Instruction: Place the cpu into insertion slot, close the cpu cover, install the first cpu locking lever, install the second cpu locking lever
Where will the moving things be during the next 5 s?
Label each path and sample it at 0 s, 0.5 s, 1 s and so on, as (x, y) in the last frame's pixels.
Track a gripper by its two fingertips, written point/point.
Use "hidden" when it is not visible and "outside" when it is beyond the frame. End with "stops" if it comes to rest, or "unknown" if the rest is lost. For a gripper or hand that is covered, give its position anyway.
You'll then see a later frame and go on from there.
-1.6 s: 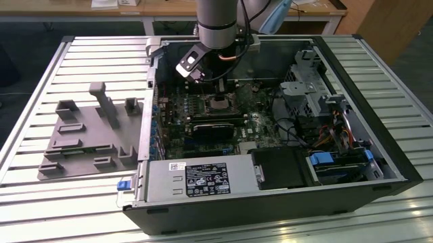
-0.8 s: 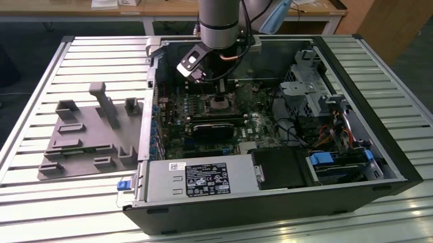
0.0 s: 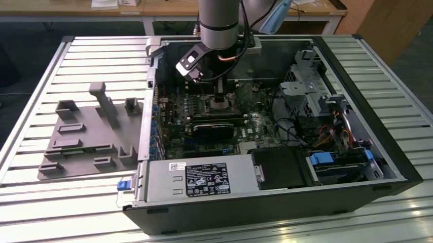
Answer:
gripper: (220, 104)/(220, 104) (220, 104)/(220, 104) (220, 104)/(220, 104) (220, 104)/(220, 104) (220, 102)/(220, 102) (220, 100)/(220, 99) (221, 96)/(221, 96) (221, 91)/(221, 91) (221, 87)/(221, 87) stops

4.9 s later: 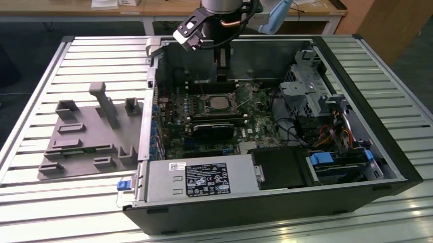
gripper: (222, 85)/(222, 85) (222, 85)/(222, 85) (222, 84)/(222, 84) (227, 84)/(227, 84) (234, 84)/(234, 84) (240, 84)/(240, 84) (244, 84)/(244, 84) (249, 85)/(249, 84) (253, 85)/(253, 85) (257, 85)/(257, 85) (257, 87)/(257, 87)

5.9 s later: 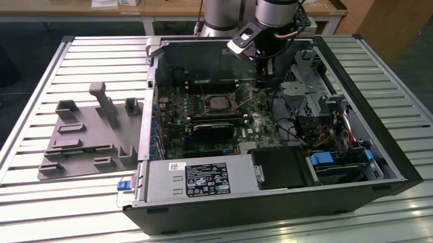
gripper: (257, 90)/(257, 90) (257, 92)/(257, 92) (257, 93)/(257, 93) (257, 95)/(257, 95) (257, 96)/(257, 96) (256, 96)/(256, 96) (254, 96)/(254, 96) (249, 96)/(249, 96) (246, 96)/(246, 96) stops

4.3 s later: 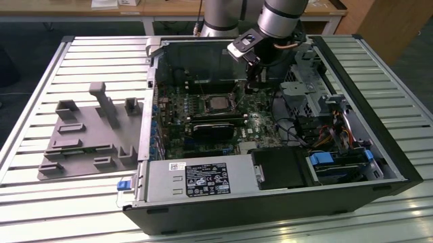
metal CPU socket cover: (239, 94) (239, 93) (237, 93) (235, 92) (234, 92) (232, 92) (226, 96) (220, 102) stops
gripper: (246, 96)/(246, 96) (245, 96)/(245, 96) (243, 97)/(243, 96) (240, 97)/(240, 97) (239, 97)/(239, 97) (238, 97)/(237, 97) (237, 97)/(237, 97) (236, 97)/(236, 97) (235, 98)/(235, 98) (232, 98)/(232, 98) (229, 99)/(229, 99)

